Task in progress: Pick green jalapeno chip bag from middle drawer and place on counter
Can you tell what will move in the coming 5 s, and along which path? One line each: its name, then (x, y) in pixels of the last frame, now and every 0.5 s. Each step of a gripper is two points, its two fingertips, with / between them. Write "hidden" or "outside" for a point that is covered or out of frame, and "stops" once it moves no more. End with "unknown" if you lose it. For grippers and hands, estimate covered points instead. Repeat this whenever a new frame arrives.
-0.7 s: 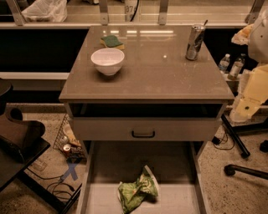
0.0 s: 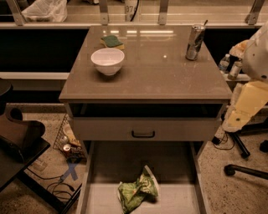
robot gripper: (229, 52)/(225, 129) (226, 86)/(220, 160) (219, 123)/(212, 192) (220, 128)/(207, 193) (204, 138)/(190, 199) (181, 147)/(166, 204) (160, 151)/(144, 203) (149, 157)/(134, 206) (142, 164)/(129, 207) (137, 173)/(128, 204) (133, 181)/(129, 196)

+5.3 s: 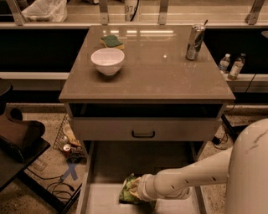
green jalapeno chip bag: (138, 192) (138, 192) (138, 188) (152, 172) (175, 148) (191, 126) (191, 108) (191, 89) (180, 75) (171, 71) (170, 71)
robot gripper: (131, 185)/(130, 191) (131, 185)/(130, 191) (131, 181)/(130, 186) (145, 163)/(144, 168) (165, 138)/(164, 143) (180, 114)/(178, 120) (180, 96)/(178, 101) (180, 77)/(178, 82) (170, 64)/(168, 69) (161, 61)/(160, 67) (161, 61)/(160, 67)

